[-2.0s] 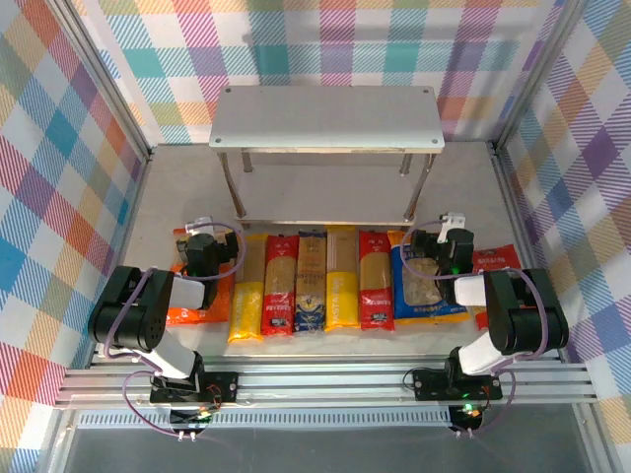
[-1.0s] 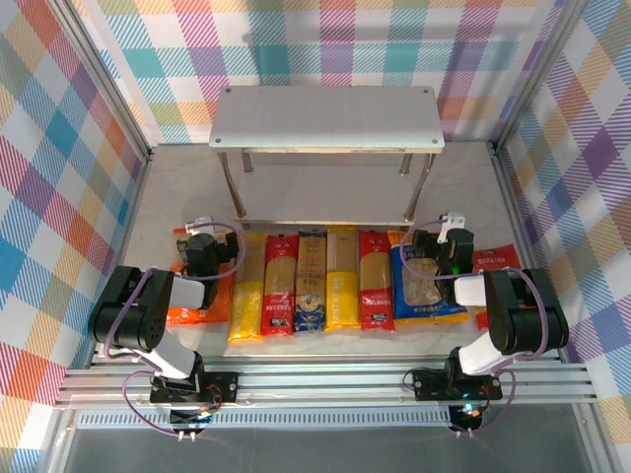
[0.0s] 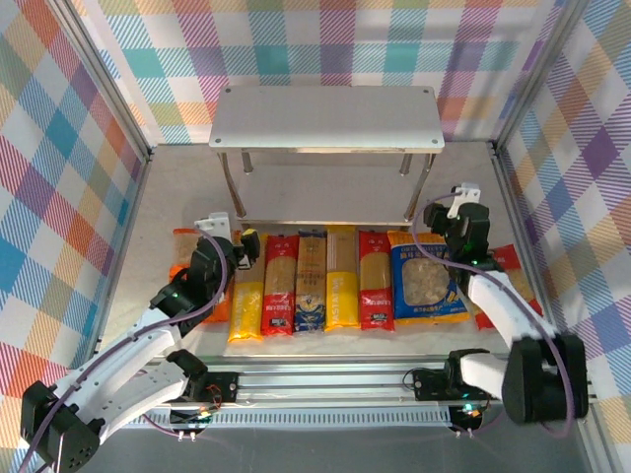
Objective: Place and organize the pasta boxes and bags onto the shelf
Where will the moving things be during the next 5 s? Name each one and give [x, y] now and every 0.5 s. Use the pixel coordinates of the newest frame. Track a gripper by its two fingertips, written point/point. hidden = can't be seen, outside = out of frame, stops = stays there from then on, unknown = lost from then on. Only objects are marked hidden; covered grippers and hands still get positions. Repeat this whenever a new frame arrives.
red spaghetti bag: [376, 280] [376, 280] [376, 280] [376, 280] [376, 280] [377, 280] [372, 277] [392, 278] [384, 238] [383, 217] [383, 201]
robot's left gripper: [222, 233]/[250, 232] [231, 246]/[260, 246] [234, 251]/[263, 249] [233, 252]/[262, 251] [233, 253]/[262, 252] [232, 253]/[261, 252] [231, 254]/[260, 253] [231, 255]/[260, 254] [235, 256]/[264, 255] [236, 254]/[264, 252] [230, 255]/[259, 253]
robot's right gripper: [432, 202]/[454, 204] [387, 269]/[411, 268] [366, 294]/[393, 292] [362, 301]/[394, 299] [359, 304]/[391, 303] [369, 304]/[389, 304] [370, 299]/[374, 300] [392, 302]/[398, 302] [387, 267]/[392, 266] [383, 225]/[388, 225] [384, 221]/[389, 221]

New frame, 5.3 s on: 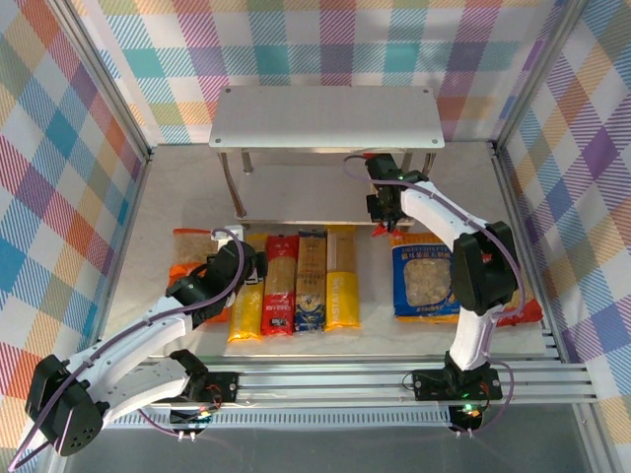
yellow spaghetti bag: [248, 288] [248, 288] [248, 288] [248, 288] [248, 288] [248, 288] [248, 288] [248, 286] [246, 280] [249, 277] [252, 273]
robot's left gripper: [229, 256]/[258, 255] [226, 260]/[256, 260] [223, 269]/[252, 267] [231, 286]/[261, 285] [223, 311]/[254, 306] [233, 315]/[263, 310] [229, 321]/[263, 315] [234, 320]/[258, 316] [247, 309]/[251, 309] [237, 311]/[242, 311] [237, 306]/[243, 306]
robot's right gripper: [383, 212]/[388, 212] [381, 210]/[395, 209] [372, 212]/[401, 211] [389, 211]/[422, 212] [385, 226]/[418, 228] stops

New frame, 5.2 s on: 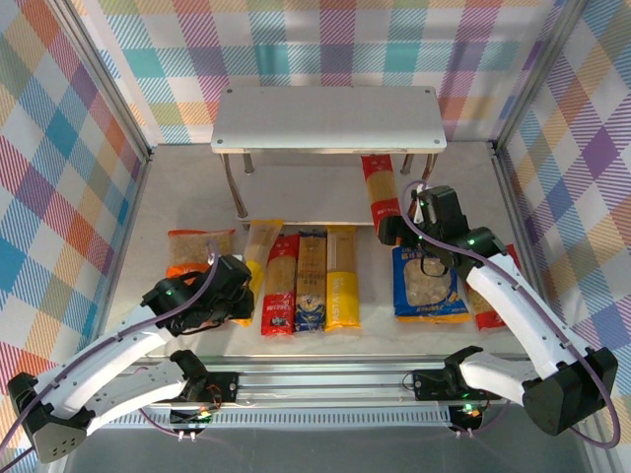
yellow spaghetti bag: [253, 272] [262, 234] [266, 207] [265, 193] stops
robot's left gripper: [242, 300]/[247, 300] [252, 262]/[258, 262] [256, 234]/[261, 234] [258, 218]/[263, 217] [257, 210]/[264, 210] [254, 205]/[275, 204] [248, 193]/[271, 191] [251, 251]/[275, 252] [244, 255]/[269, 255] stops
robot's right gripper: [385, 228]/[417, 230] [375, 233]/[407, 234] [367, 239]/[399, 239] [357, 246]/[389, 244] [351, 256]/[383, 253] [352, 271]/[384, 268] [348, 282]/[380, 278] [335, 306]/[368, 300] [329, 311]/[362, 306] [327, 311]/[359, 306] [336, 310]/[369, 305]

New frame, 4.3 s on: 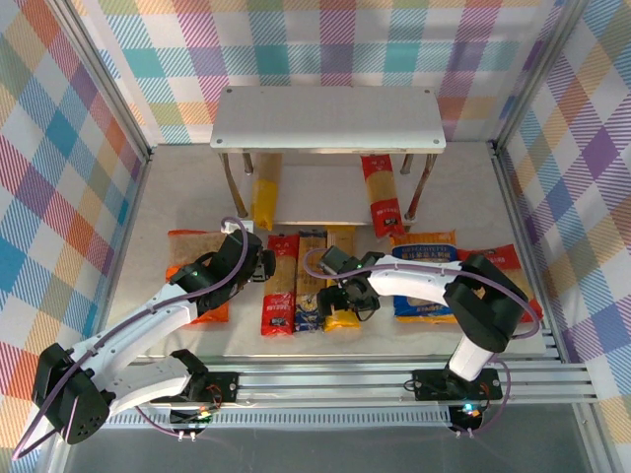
yellow spaghetti bag: [342, 278] [342, 278] [345, 277] [346, 276] [346, 274] [351, 272] [360, 271] [354, 252] [355, 217] [356, 200] [355, 195]
robot's right gripper: [327, 310]/[359, 306] [330, 310]/[363, 305] [337, 310]/[370, 304] [332, 311]/[365, 305] [342, 309]/[360, 306] [351, 306]/[354, 306] [365, 309]/[370, 309] [364, 288]/[369, 287] [361, 250]/[366, 249] [359, 232]/[363, 232] [360, 224]/[365, 223]

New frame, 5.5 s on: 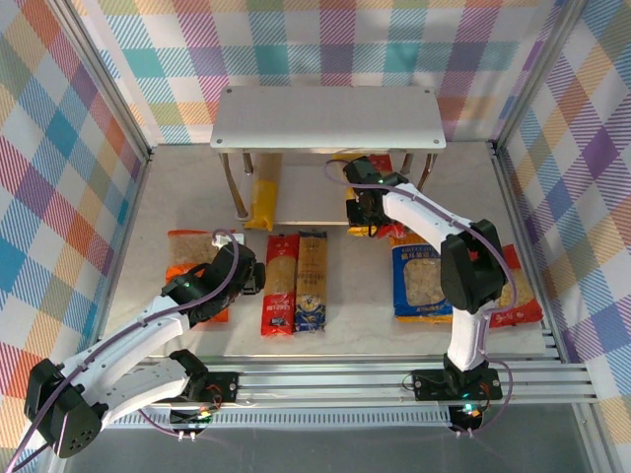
red spaghetti bag: [280, 285] [280, 285] [280, 285] [280, 285] [280, 285] [280, 285] [279, 285] [275, 284] [271, 275] [279, 244] [288, 214]
robot's left gripper: [231, 270]/[257, 270] [231, 273]/[259, 272] [241, 283]/[269, 284] [254, 303]/[282, 304] [261, 309]/[292, 309] [263, 313]/[293, 314] [272, 312]/[284, 312] [264, 312]/[274, 313] [257, 308]/[265, 309] [277, 284]/[285, 286] [281, 241]/[289, 242]
robot's right gripper: [357, 219]/[368, 218] [345, 216]/[372, 215] [352, 204]/[383, 204] [367, 240]/[398, 240] [366, 247]/[397, 247] [365, 246]/[396, 247] [366, 247]/[396, 247] [366, 247]/[396, 247] [365, 247]/[395, 247] [360, 251]/[390, 250] [356, 256]/[387, 255]

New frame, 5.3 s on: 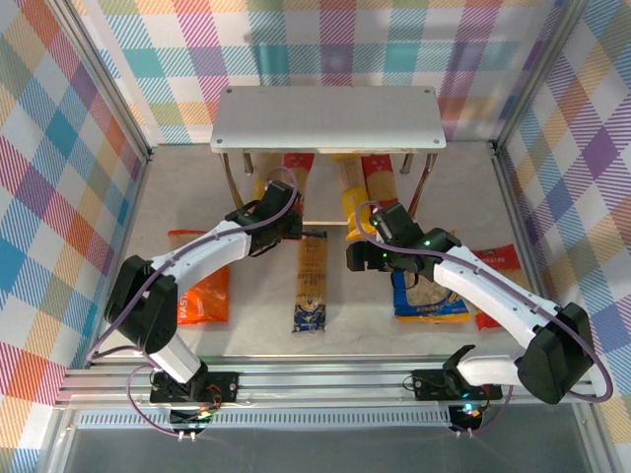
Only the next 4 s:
robot's left gripper: [286, 221]/[294, 221] [287, 215]/[294, 215] [286, 211]/[293, 211] [279, 206]/[294, 206] [275, 195]/[296, 195] [258, 227]/[280, 229] [242, 233]/[266, 234] [239, 236]/[263, 237] [236, 236]/[261, 236]
robot's right gripper: [353, 259]/[383, 257] [348, 263]/[378, 261] [340, 273]/[370, 270] [335, 279]/[365, 275] [330, 287]/[360, 282] [311, 310]/[342, 304] [293, 310]/[326, 305] [293, 311]/[327, 306] [300, 313]/[327, 307]

